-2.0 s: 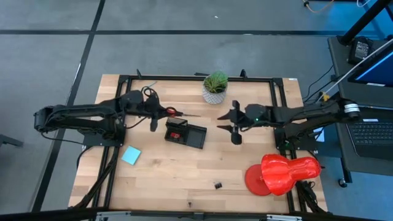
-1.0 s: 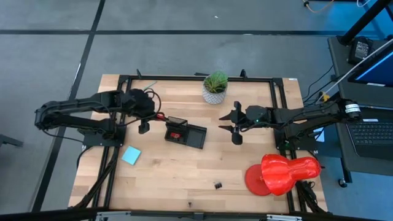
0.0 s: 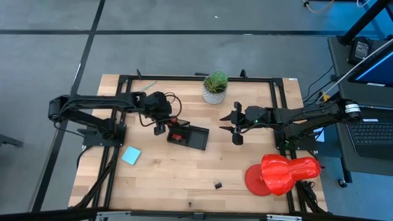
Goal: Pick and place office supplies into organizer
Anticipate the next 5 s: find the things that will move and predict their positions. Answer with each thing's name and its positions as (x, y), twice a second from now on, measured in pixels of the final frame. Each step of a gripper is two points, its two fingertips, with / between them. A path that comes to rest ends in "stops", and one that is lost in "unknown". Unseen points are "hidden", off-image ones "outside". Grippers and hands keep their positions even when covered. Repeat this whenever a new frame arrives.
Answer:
black binder clip: (218, 185) (218, 185) (218, 185) (218, 185) (218, 185) (218, 185) (218, 185) (218, 185) (218, 186) (215, 182) (198, 162)
robot's left gripper: (171, 119)/(171, 123) (160, 102)/(162, 106) (158, 103)/(161, 105) (159, 103)/(161, 106) (157, 105)/(159, 108) (163, 118)/(164, 121) (160, 125)/(160, 128) stops
robot's right gripper: (220, 127)/(220, 121) (220, 127)/(220, 121) (221, 129)/(221, 122) (223, 130)/(222, 124) (224, 144)/(222, 138) (217, 159)/(215, 152) (222, 180)/(220, 174) (217, 186)/(215, 180) (218, 189)/(217, 184) (215, 184)/(215, 184) (199, 161)/(199, 161)

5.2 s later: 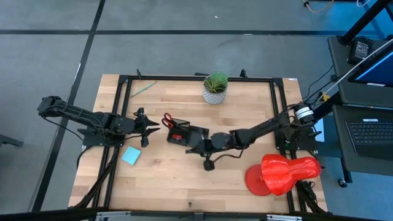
black binder clip: (189, 152) (180, 140) stops
robot's right gripper: (189, 153)/(189, 152) (179, 142)/(179, 142) (180, 139)/(180, 139) (180, 140)/(180, 138) (179, 142)/(179, 137) (188, 171)/(186, 165) (197, 198)/(194, 192) (195, 201)/(192, 196) (195, 203)/(191, 198) stops

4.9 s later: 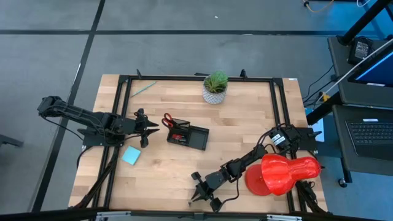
small metal clip: (190, 203) (189, 200) (185, 178) (181, 156) (178, 138) (180, 139) (181, 139) stops
robot's left gripper: (159, 126)/(160, 129) (159, 126)/(160, 129) (159, 126)/(160, 129) (159, 126)/(160, 129) (159, 126)/(160, 130) (159, 126)/(160, 130) (159, 126)/(160, 129) (159, 126)/(160, 129) (159, 124)/(160, 128) (157, 107)/(160, 113) (142, 99)/(147, 103)
robot's right gripper: (193, 202)/(192, 200) (192, 200)/(192, 200) (186, 186)/(186, 186) (183, 143)/(183, 143) (184, 138)/(184, 138) (185, 139)/(185, 139) (185, 139)/(185, 138) (185, 141)/(186, 136) (207, 150)/(207, 144) (219, 136)/(219, 130) (221, 131)/(221, 125)

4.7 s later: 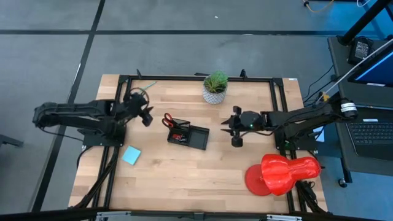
light teal pen: (144, 89) hidden (144, 89) (144, 89) (144, 89) (144, 89) (144, 89) (143, 93) (145, 98) stops
robot's left gripper: (149, 102)/(154, 107) (142, 96)/(147, 99) (141, 88)/(146, 91) (142, 88)/(146, 90) (142, 89)/(146, 91) (140, 88)/(144, 90) (142, 91)/(144, 92) (144, 92)/(144, 93) (147, 97)/(147, 97) (148, 99)/(148, 99) (148, 100)/(149, 102)

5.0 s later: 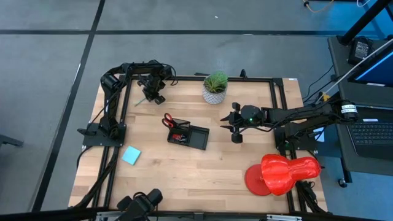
red-handled scissors: (174, 123) (174, 123) (174, 123) (174, 123) (174, 123) (175, 124) (178, 125) stops
black desk organizer: (188, 134) (188, 134) (188, 134) (188, 134) (188, 134) (190, 135) (192, 136) (194, 137) stops
black binder clip: (182, 139) (182, 139) (182, 139) (182, 139) (182, 139) (184, 140) (186, 141) (188, 141) stops
small metal clip: (182, 140) (182, 140) (182, 140) (182, 140) (182, 140) (184, 141) (186, 141) (188, 142) stops
light teal pen: (146, 98) (146, 98) (146, 98) (146, 102) (147, 108) (151, 116) (156, 125) (159, 127) (161, 125) (164, 123) (164, 122)
robot's left gripper: (148, 100)/(149, 102) (144, 93)/(148, 97) (144, 97)/(147, 100) (142, 105)/(143, 105) (145, 113)/(145, 113) (147, 121)/(147, 121) (150, 125)/(150, 126) (159, 129)/(160, 129) stops

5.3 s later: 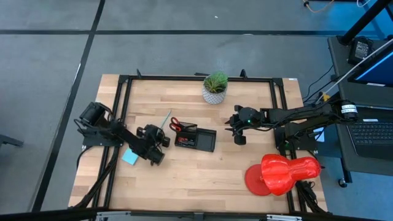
light teal pen: (164, 123) (163, 123) (164, 123) (166, 123) (165, 125) (165, 124) (166, 117) (171, 117) (177, 118) (180, 120) (182, 123)
robot's left gripper: (158, 130)/(162, 131) (159, 131)/(162, 133) (160, 132)/(162, 132) (161, 132)/(161, 132) (160, 132)/(160, 132) (161, 129)/(161, 130) (160, 122)/(160, 122) (161, 115)/(162, 115) (167, 117)/(167, 117) stops

